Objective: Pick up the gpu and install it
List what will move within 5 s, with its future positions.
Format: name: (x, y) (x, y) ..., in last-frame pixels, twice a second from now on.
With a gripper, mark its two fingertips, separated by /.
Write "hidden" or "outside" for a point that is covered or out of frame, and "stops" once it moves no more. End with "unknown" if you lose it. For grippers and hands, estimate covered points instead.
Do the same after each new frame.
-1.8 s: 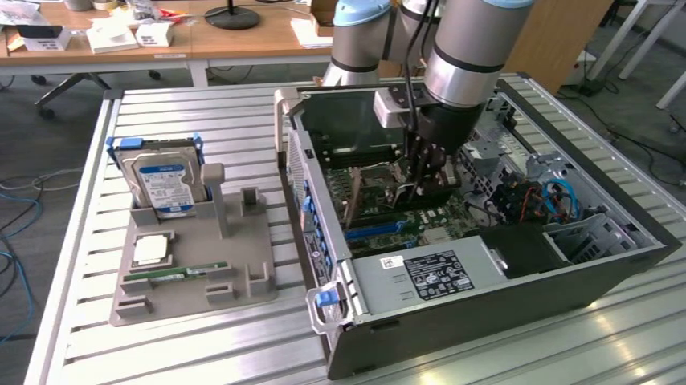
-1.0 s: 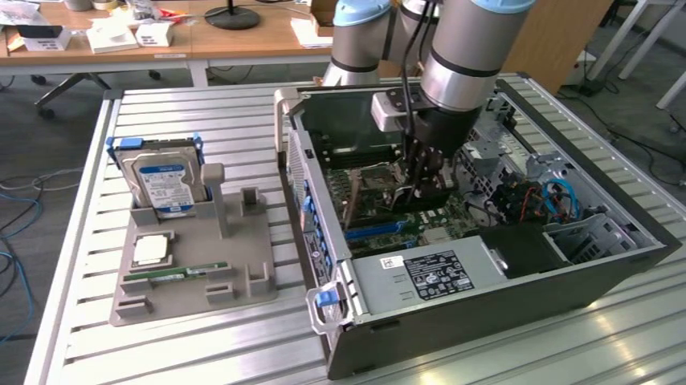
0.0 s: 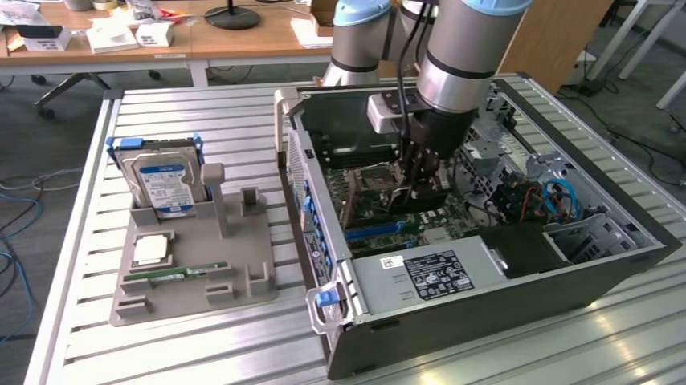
graphics card: (392, 205) (390, 205) (388, 206) (387, 207) (386, 208) (385, 209) (383, 210) stops
gripper: (406, 192)/(410, 200) (404, 192)/(408, 200) (402, 192)/(406, 201) (401, 193)/(405, 201) (400, 194)/(404, 203) (399, 196)/(403, 204) (397, 196)/(400, 205) stops

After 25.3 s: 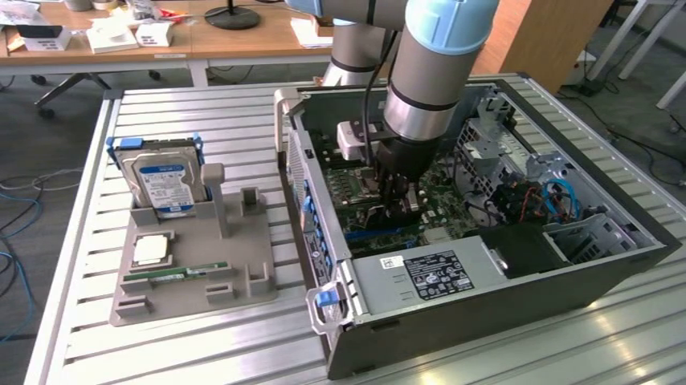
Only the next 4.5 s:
gripper: (383, 209)/(386, 217) (383, 209)/(386, 217) (383, 209)/(386, 217) (382, 208)/(386, 218) (381, 205)/(387, 220) (381, 205)/(387, 220) (382, 204)/(387, 220) (383, 201)/(389, 216) (384, 195)/(390, 211) (386, 189)/(392, 204)

